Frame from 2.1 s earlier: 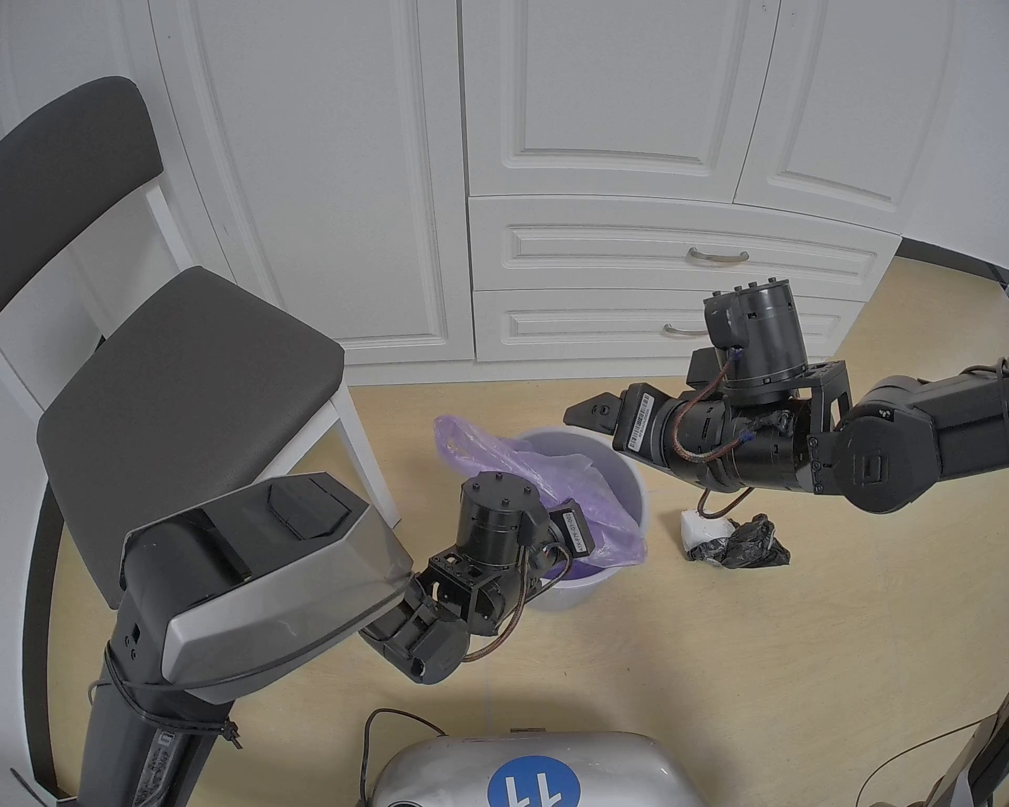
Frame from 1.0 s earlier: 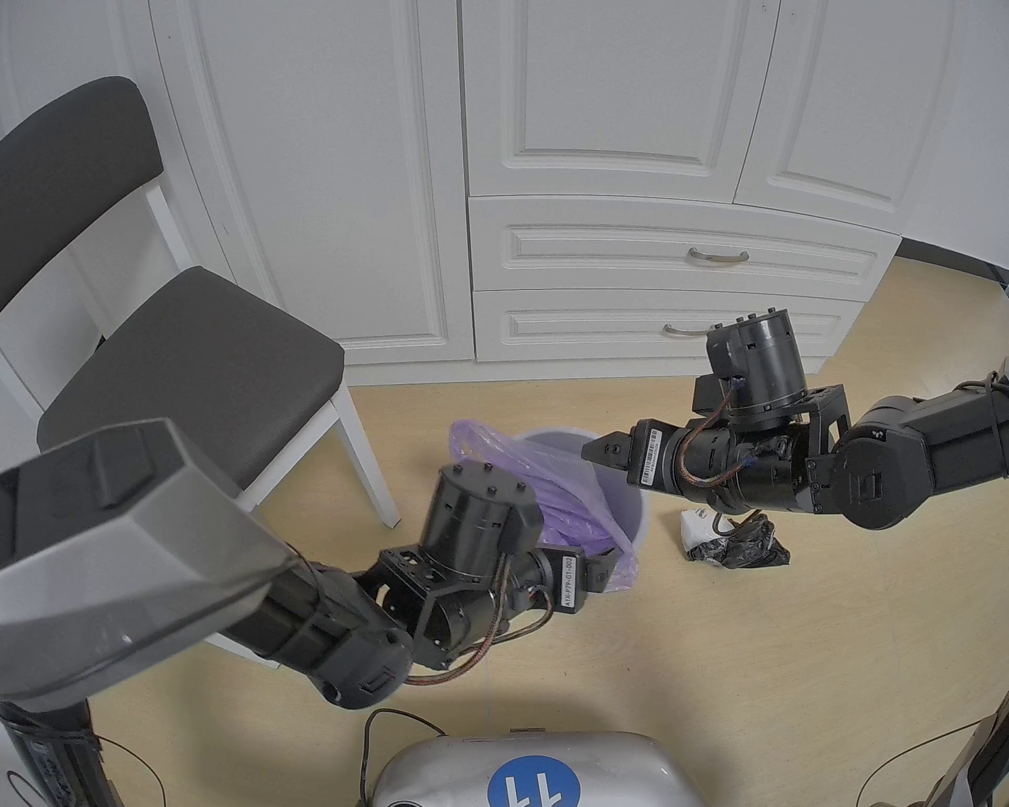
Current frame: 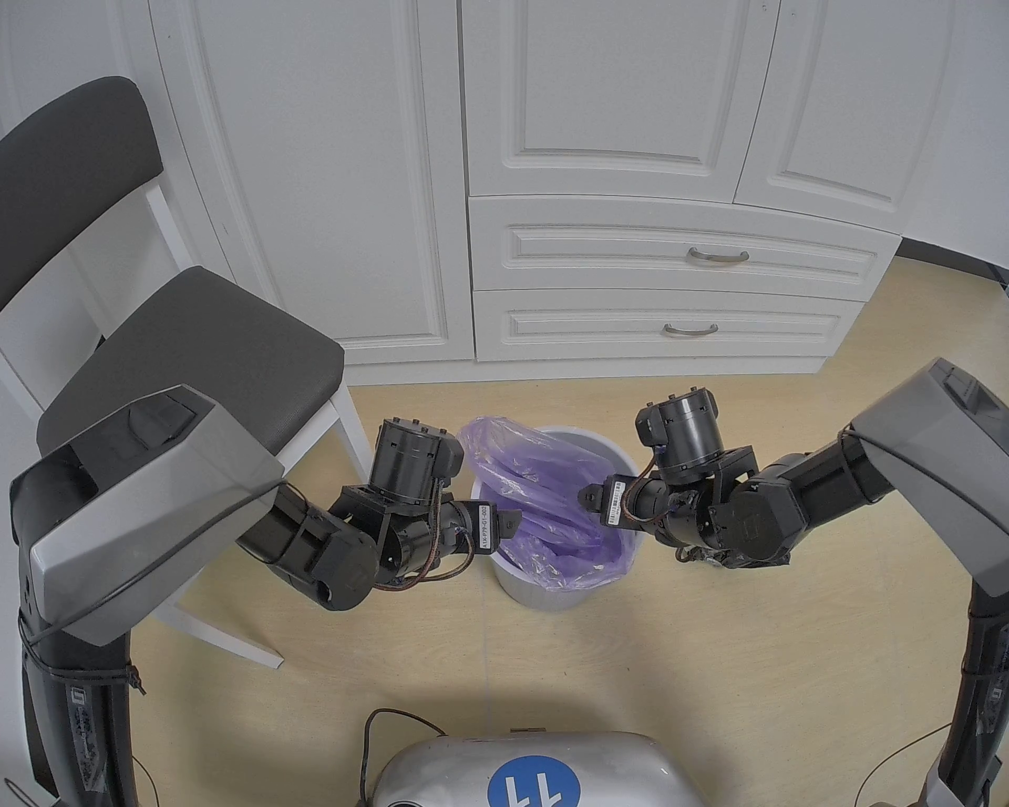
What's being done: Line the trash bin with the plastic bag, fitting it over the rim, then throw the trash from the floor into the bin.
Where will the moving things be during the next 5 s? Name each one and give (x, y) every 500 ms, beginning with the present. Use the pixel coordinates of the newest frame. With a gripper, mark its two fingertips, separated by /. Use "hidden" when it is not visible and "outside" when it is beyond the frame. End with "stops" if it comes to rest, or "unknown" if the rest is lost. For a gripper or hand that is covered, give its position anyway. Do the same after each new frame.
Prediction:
robot's left gripper: (438, 513)/(516, 516) (438, 515)/(515, 517) (441, 504)/(518, 504) (442, 505)/(518, 503) (443, 508)/(519, 506) (444, 509)/(520, 507) (443, 508)/(518, 507) (445, 503)/(520, 498) (443, 494)/(512, 479) (468, 462)/(479, 458) (462, 478)/(465, 477)
robot's right gripper: (585, 496)/(660, 506) (603, 491)/(616, 495) (612, 460)/(616, 462) (605, 467)/(618, 470) (585, 470)/(654, 489) (603, 497)/(606, 498) (604, 472)/(608, 473) (583, 480)/(587, 481) (583, 488)/(588, 489) (598, 508)/(602, 508) (643, 502)/(648, 501)

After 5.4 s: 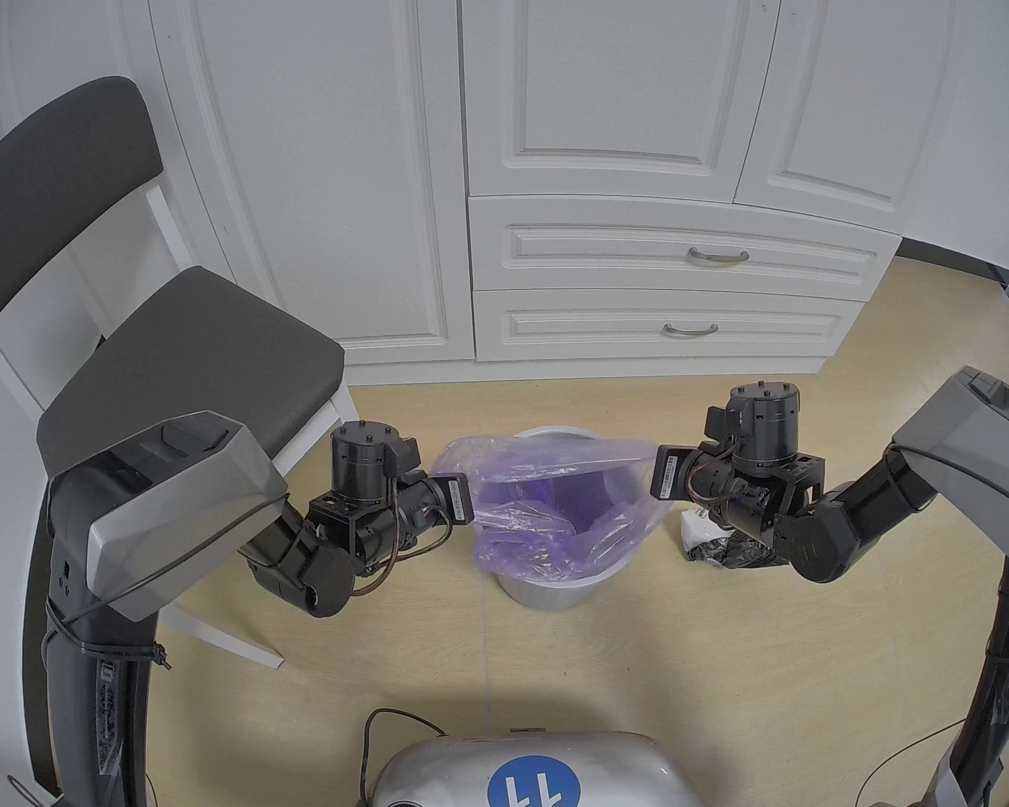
purple plastic bag: (550, 503) (565, 508) (574, 516) (575, 520) (580, 516) (587, 509) (591, 519) (586, 529) (585, 531) (585, 530) (571, 521)
robot's left gripper: (461, 476)/(465, 476) (461, 491)/(465, 491) (463, 488)/(467, 488) (463, 482)/(466, 482) (462, 481)/(466, 481) (452, 480)/(456, 480) (446, 488)/(449, 489) (439, 512)/(442, 513) (442, 528)/(445, 530) stops
robot's right gripper: (661, 453)/(665, 453) (672, 424)/(676, 425) (645, 455)/(710, 466) (626, 519)/(691, 523) (647, 533)/(656, 535) (698, 504)/(701, 505) (726, 509)/(729, 509) (744, 514)/(747, 513) (723, 534)/(726, 533) (665, 549)/(717, 524) (619, 459)/(685, 464)

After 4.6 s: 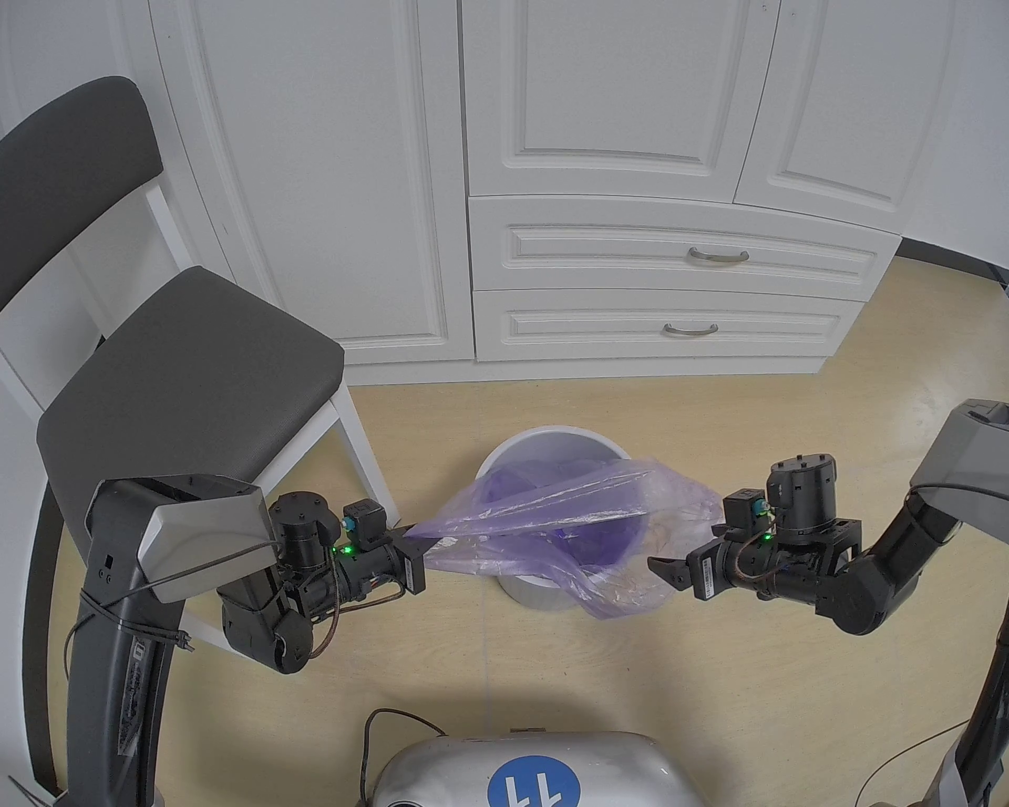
purple plastic bag: (585, 530) (568, 519) (570, 509) (572, 506) (574, 506) (574, 506) (571, 515) (567, 526) (564, 533) stops
robot's right gripper: (653, 560)/(713, 530) (615, 423)/(677, 442) (596, 448)/(657, 465) (600, 558)/(636, 535) (586, 630)/(614, 598) (559, 617)/(619, 562) (588, 586)/(591, 584) (577, 660)/(580, 657) (559, 653)/(561, 651) (548, 651)/(578, 627) (550, 640)/(611, 587)

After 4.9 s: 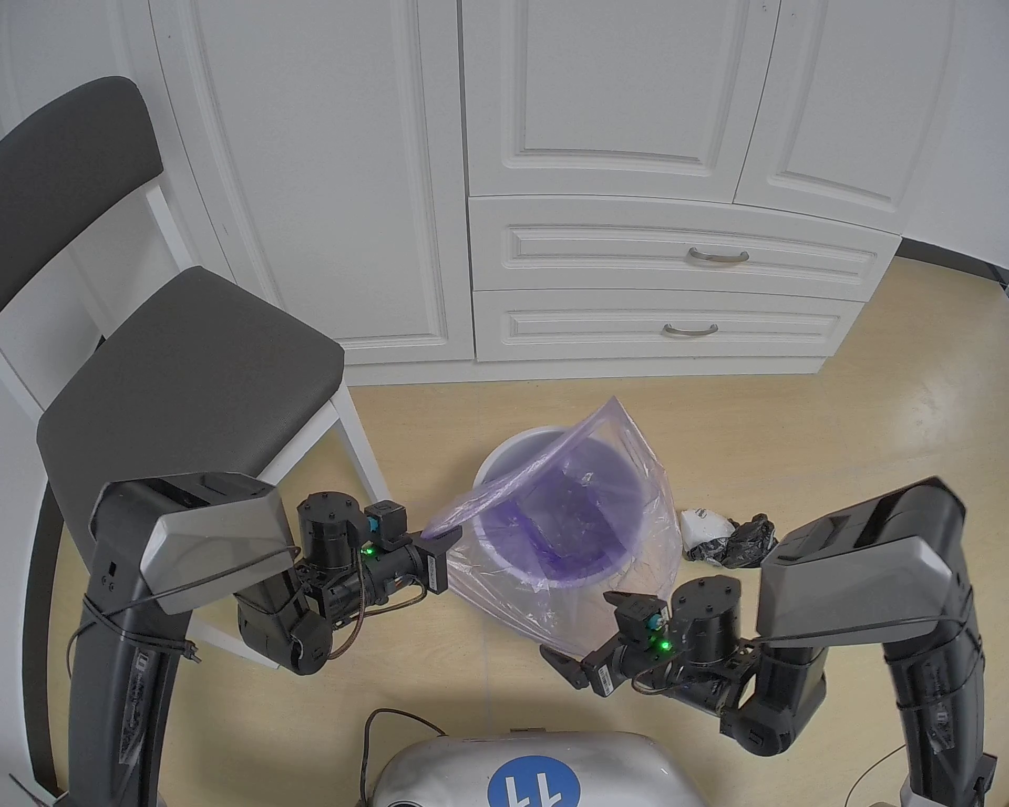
purple plastic bag: (566, 537) (563, 542) (551, 549) (540, 555) (538, 556) (537, 557) (536, 558) (538, 541) (538, 539) (538, 539) (540, 553)
robot's left gripper: (457, 529)/(460, 531) (451, 528)/(455, 529) (412, 534)/(474, 557) (377, 509)/(443, 539) (371, 504)/(443, 546) (411, 556)/(481, 604) (395, 572)/(459, 600) (388, 537)/(454, 553) (399, 554)/(461, 585) (390, 496)/(456, 538) (406, 485)/(474, 533)
robot's right gripper: (545, 648)/(605, 598) (562, 614)/(627, 560) (563, 612)/(627, 558) (565, 602)/(629, 551) (577, 609)/(640, 560) (603, 592)/(667, 553) (620, 567)/(680, 544) (622, 549)/(682, 537) (630, 575)/(693, 553) (628, 561)/(695, 533) (629, 551)/(696, 523)

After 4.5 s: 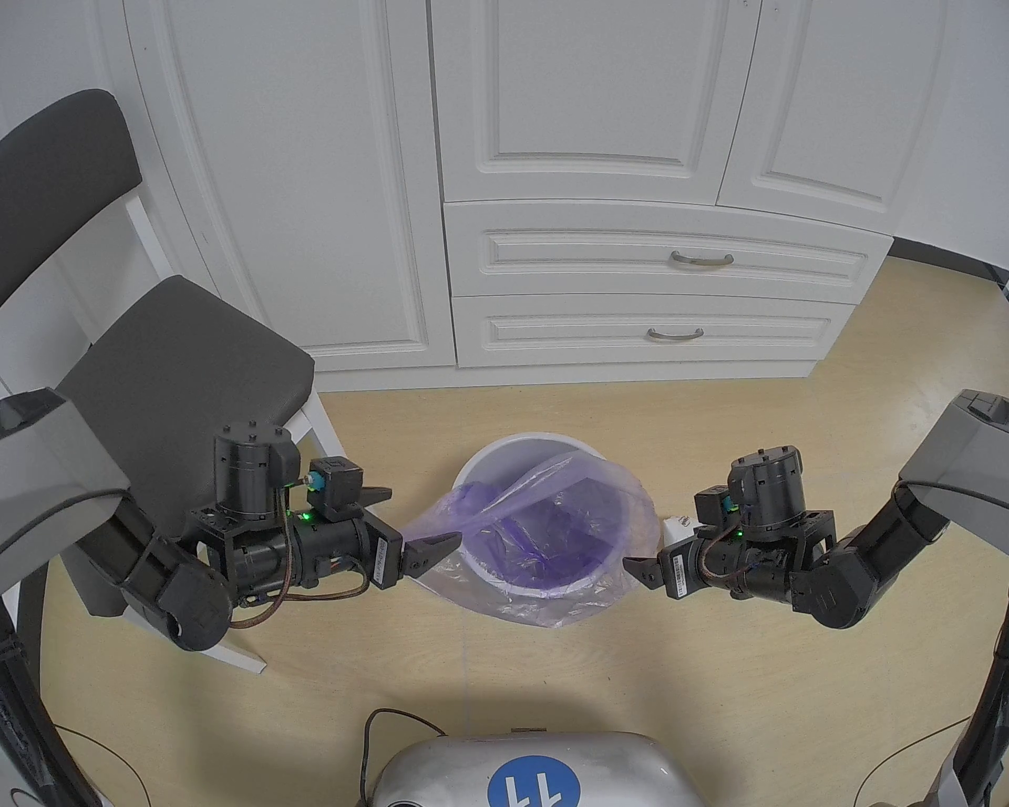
purple plastic bag: (538, 539) (540, 553) (542, 568) (541, 571) (540, 571) (538, 563) (534, 544) (535, 538) (536, 542) (533, 545) (531, 550)
robot's left gripper: (390, 496)/(456, 538) (406, 485)/(474, 533) (415, 536)/(488, 562) (430, 546)/(506, 564) (393, 551)/(464, 582) (364, 507)/(434, 527) (380, 470)/(450, 472) (398, 456)/(465, 450) (392, 462)/(457, 454) (373, 480)/(437, 469) (364, 490)/(427, 479)
robot's right gripper: (628, 561)/(695, 533) (629, 551)/(696, 523) (624, 552)/(691, 525) (614, 541)/(682, 522) (614, 535)/(681, 522) (618, 502)/(684, 501) (612, 453)/(673, 470) (615, 446)/(669, 469) (618, 460)/(670, 482) (619, 468)/(671, 490) (620, 484)/(673, 504)

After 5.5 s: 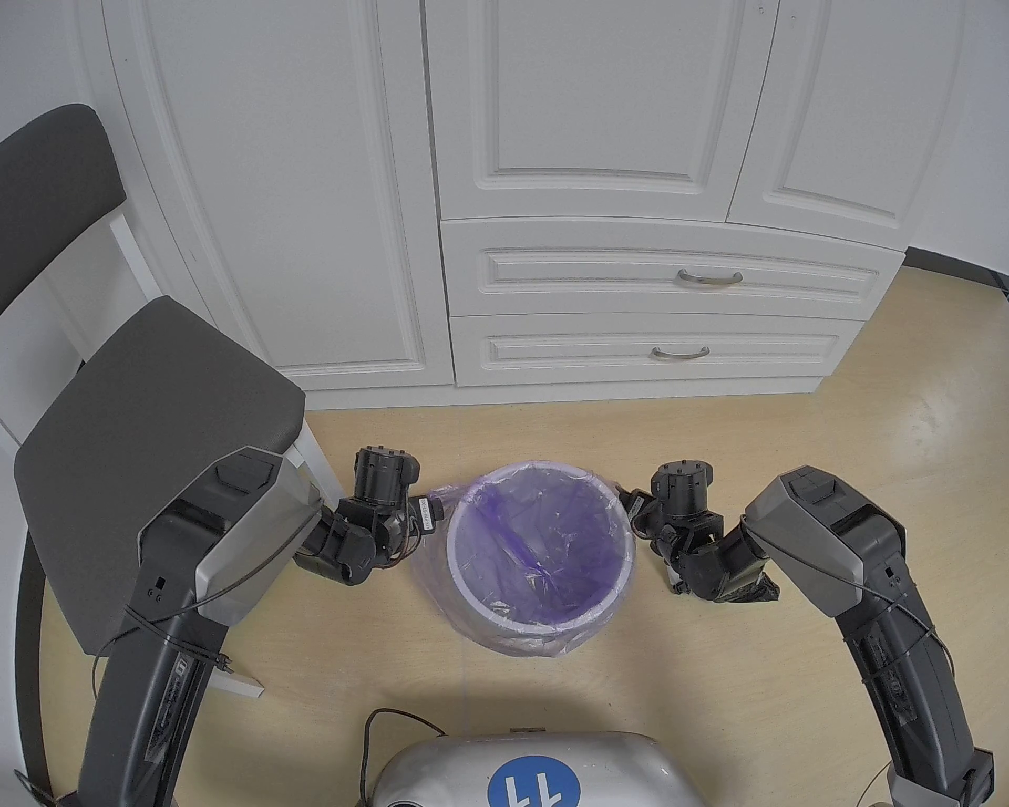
robot's left gripper: (373, 512)/(435, 503) (383, 513)/(444, 502) (389, 499)/(448, 482) (388, 491)/(452, 475) (384, 474)/(449, 457) (385, 469)/(455, 455) (394, 468)/(468, 465) (398, 476)/(478, 490) (390, 441)/(480, 466) (361, 396)/(457, 430) (349, 435)/(437, 476)
robot's right gripper: (619, 490)/(671, 511) (616, 498)/(668, 519) (616, 499)/(667, 520) (616, 516)/(668, 533) (622, 516)/(674, 534) (622, 503)/(673, 520) (641, 493)/(686, 512) (641, 502)/(687, 523) (638, 517)/(686, 534) (646, 516)/(698, 530) (662, 515)/(718, 520)

